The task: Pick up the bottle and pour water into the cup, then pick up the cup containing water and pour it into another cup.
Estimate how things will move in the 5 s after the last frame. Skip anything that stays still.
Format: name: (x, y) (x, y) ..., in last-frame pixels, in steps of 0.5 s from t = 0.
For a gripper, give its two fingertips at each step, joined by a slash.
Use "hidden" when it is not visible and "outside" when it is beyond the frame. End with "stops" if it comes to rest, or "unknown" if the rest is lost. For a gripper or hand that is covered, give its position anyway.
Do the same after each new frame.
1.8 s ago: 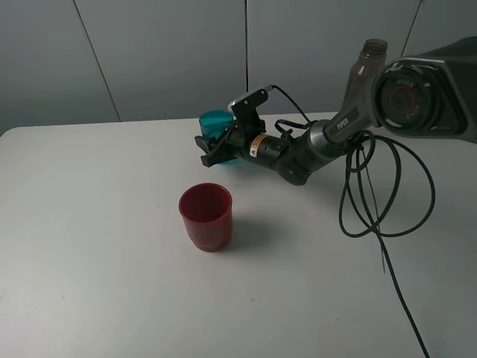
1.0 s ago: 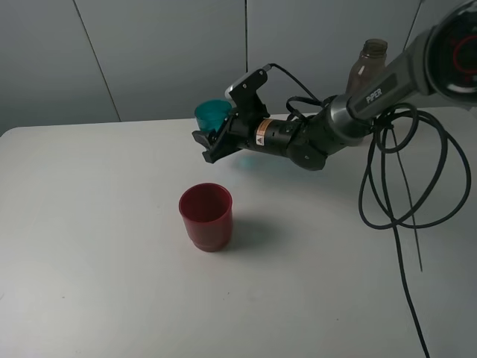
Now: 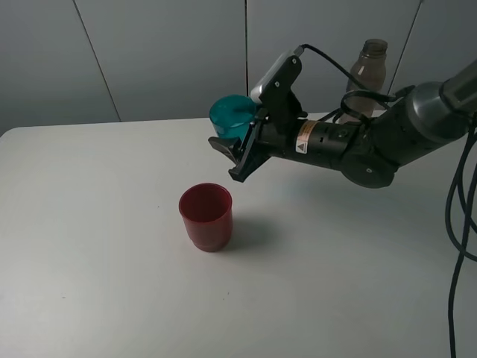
teal translucent cup: (237, 127) (232, 130) (226, 134) (222, 138) (222, 141) (221, 143) (215, 141) (210, 137) (205, 130) stops
black robot gripper: (209, 140)/(232, 117) (206, 146)/(226, 118) (202, 152)/(221, 119) (206, 157)/(212, 115) (212, 160)/(209, 115) (218, 161)/(205, 118) (218, 158)/(198, 115) (215, 152)/(190, 112) (211, 145)/(183, 108) (209, 141)/(179, 106) (206, 142)/(186, 105)

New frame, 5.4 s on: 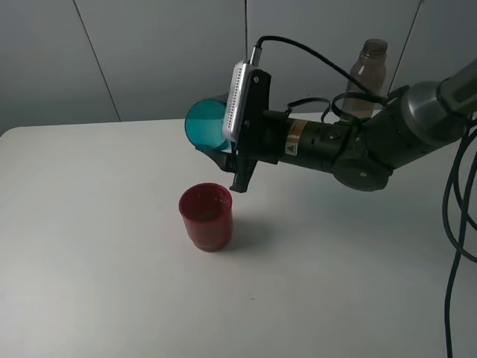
teal translucent cup: (215, 127) (245, 119) (265, 117) (268, 128) stops
black robot gripper: (196, 147)/(208, 102) (222, 129)/(245, 106) (239, 120)/(270, 111) (246, 128)/(277, 120) (245, 132)/(281, 123) (249, 141)/(284, 132) (273, 147)/(304, 138) (338, 93)/(366, 82) (460, 133)/(476, 125) outside outside

